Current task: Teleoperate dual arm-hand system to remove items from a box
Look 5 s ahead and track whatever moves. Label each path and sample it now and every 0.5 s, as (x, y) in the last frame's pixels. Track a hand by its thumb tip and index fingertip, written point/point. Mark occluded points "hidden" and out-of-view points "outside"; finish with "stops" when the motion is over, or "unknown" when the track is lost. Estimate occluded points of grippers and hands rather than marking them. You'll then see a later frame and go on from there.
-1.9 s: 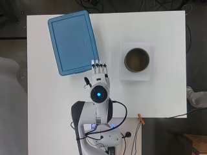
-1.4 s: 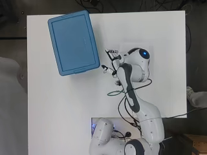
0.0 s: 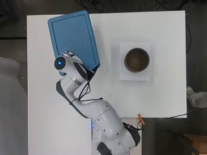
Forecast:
blue plastic lid: (74, 43) (74, 43) (72, 38) (71, 33) (70, 30) (70, 30) (70, 30) (70, 29) (71, 18) (68, 27) (68, 27)
clear plastic box: (77, 45) (77, 45) (76, 40) (74, 36) (73, 33) (73, 33) (73, 33) (73, 32) (74, 25) (72, 29) (72, 29)
five-fingered robot hand: (63, 65)/(63, 54) (79, 88)/(73, 71) (74, 83)/(68, 67) (69, 77)/(63, 64) (67, 73)/(60, 60) (75, 68)/(73, 51) (74, 63)/(74, 52) (77, 59)/(78, 47) (76, 51)/(72, 43) (66, 57)/(62, 47) (63, 57)/(60, 44)

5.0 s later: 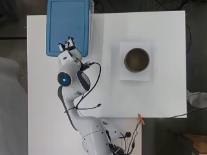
blue plastic lid: (68, 27) (68, 27) (68, 27) (68, 27) (68, 23) (68, 24) (68, 24) (69, 24) (70, 24) (81, 19) (92, 20)
five-fingered robot hand: (63, 57)/(60, 44) (87, 62)/(84, 48) (98, 56)/(98, 45) (76, 54)/(73, 44) (90, 53)/(91, 42) (89, 54)/(92, 42) (81, 53)/(81, 41) (83, 53)/(83, 41) (87, 52)/(86, 41) (96, 48)/(94, 39) (105, 47)/(102, 41)

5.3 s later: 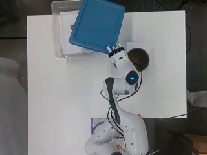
blue plastic lid: (97, 25) (78, 22) (69, 25) (57, 18) (48, 21) (39, 23) stops
five-fingered robot hand: (110, 52)/(107, 45) (79, 49)/(75, 45) (67, 52)/(63, 49) (49, 41)/(45, 38) (52, 44)/(48, 39) (56, 47)/(50, 41) (64, 48)/(60, 42) (72, 48)/(70, 44) (80, 49)/(80, 45) (88, 36)/(91, 35) (80, 34)/(84, 29)

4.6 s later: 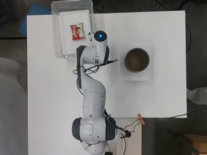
red and white snack packet: (78, 31) (78, 31) (77, 32) hidden hidden (75, 30) (74, 29) (96, 39) (123, 50) (139, 57) (136, 57)
five-fingered robot hand: (89, 33)/(94, 33) (78, 34)/(81, 29) (73, 35)/(77, 27) (74, 34)/(77, 26) (74, 33)/(76, 28) (70, 30)/(70, 26) (68, 28)/(67, 24) (90, 37)/(90, 33) (118, 49)/(120, 44) (133, 53)/(142, 46) (128, 50)/(147, 40)

